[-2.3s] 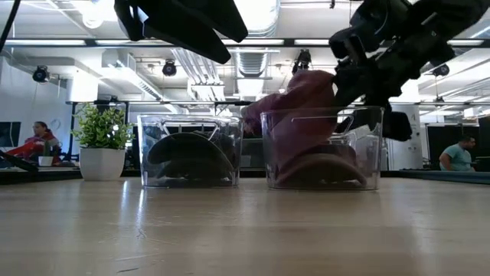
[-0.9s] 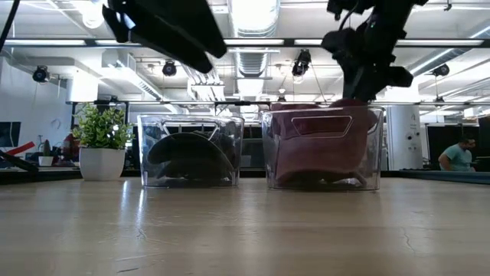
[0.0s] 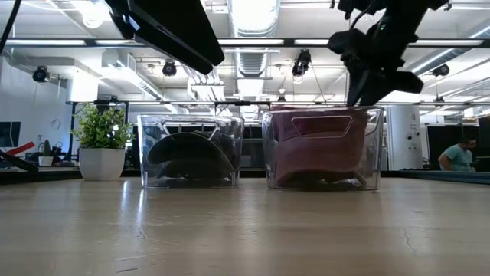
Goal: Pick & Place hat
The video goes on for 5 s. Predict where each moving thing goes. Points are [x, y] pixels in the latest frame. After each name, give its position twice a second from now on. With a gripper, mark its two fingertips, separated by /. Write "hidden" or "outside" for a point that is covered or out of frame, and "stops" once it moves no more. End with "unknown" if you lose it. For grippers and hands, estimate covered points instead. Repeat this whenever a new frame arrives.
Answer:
maroon cap: [320, 143] [312, 146] [328, 146] [328, 146] [328, 146] [328, 148] stops
maroon cap: [320, 164] [309, 164] [329, 165] stops
clear plastic bin: [323, 149] [310, 148] [334, 148] stops
robot's left gripper: [205, 65]/[216, 56] [205, 65]/[216, 55] [205, 65]/[217, 55] [190, 50]/[202, 38] [171, 55]/[182, 44] [174, 55]/[187, 46] [175, 57]/[187, 48] [175, 56]/[188, 48] [175, 57]/[188, 48] [175, 58]/[187, 49] [168, 41]/[173, 29]
robot's right gripper: [349, 110]/[357, 114] [339, 142]/[347, 144] [352, 104]/[357, 103] [294, 99]/[298, 101] [271, 107]/[274, 109] [301, 135]/[303, 135] [303, 157]/[306, 157] [304, 91]/[307, 93] [362, 122]/[363, 123] [358, 155]/[359, 154] [365, 81]/[366, 83]

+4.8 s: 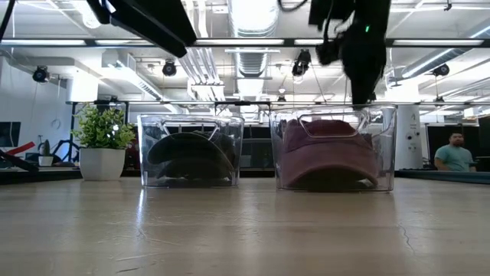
maroon cap: [330, 151] [330, 151] [331, 151] [331, 151] [326, 152] [324, 152] [326, 152] [321, 152] [312, 153] [304, 153] [296, 153]
maroon cap: [329, 165] [329, 165] [331, 164] [332, 164] [328, 164] [325, 164] [328, 164] [324, 164] [314, 164] [305, 164] [297, 165]
clear plastic bin: [334, 148] [334, 148] [336, 149] [337, 150] [333, 151] [330, 151] [334, 151] [330, 151] [319, 151] [310, 152] [301, 152]
clear plastic bin: [191, 151] [191, 151] [191, 151] [192, 151] [199, 152] [216, 152] [234, 152] [233, 152] [223, 152] [215, 153] [207, 153]
stack of black caps: [191, 158] [191, 158] [191, 158] [193, 158] [198, 158] [213, 158] [233, 158] [231, 159] [221, 159] [214, 159] [207, 159]
robot's left gripper: [180, 50]/[190, 38] [110, 78]/[122, 66] [82, 120]/[96, 122] [122, 136]/[133, 139] [138, 145]/[148, 149] [155, 146]/[165, 149] [171, 148]/[182, 153] [167, 143]/[176, 150] [174, 115]/[185, 113] [187, 135]/[194, 132] [159, 132]/[168, 132]
robot's right gripper: [356, 115]/[357, 115] [403, 56]/[403, 62] [374, 164]/[379, 165] [346, 158]/[351, 158] [376, 113]/[380, 114] [405, 141]/[409, 140] [362, 154]/[366, 155] [328, 156]/[331, 156] [367, 131]/[369, 131] [391, 152]/[393, 152] [347, 147]/[349, 147]

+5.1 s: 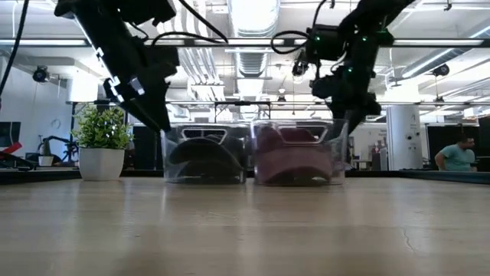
robot's left gripper: [157, 128]/[166, 128] [150, 129]/[159, 126] [150, 129]/[160, 126] [150, 129]/[159, 127] [155, 120]/[163, 115] [180, 46]/[189, 33] [166, 17]/outside [123, 18]/outside [121, 69]/[111, 49] [123, 82]/[116, 63] [124, 86]/[116, 67]
robot's right gripper: [338, 143]/[340, 143] [378, 140]/[380, 140] [350, 134]/[353, 137] [331, 141]/[334, 143] [337, 132]/[339, 134] [351, 36]/[353, 38] [376, 15]/[375, 21] [397, 21]/[395, 26] [386, 62]/[385, 67] [380, 70]/[378, 75] [382, 67]/[380, 72]

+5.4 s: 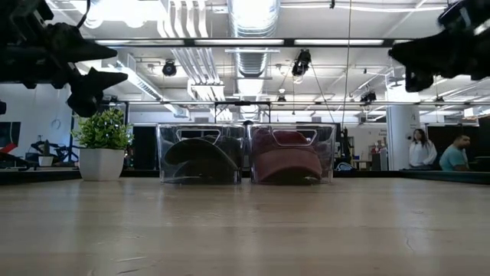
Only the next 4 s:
robot's left gripper: [124, 86]/[116, 67] [124, 86]/[116, 67] [124, 85]/[116, 66] [121, 77]/[108, 65] stops
robot's right gripper: [389, 53]/[386, 57] [402, 42]/[398, 46] [399, 52]/[395, 56] stops

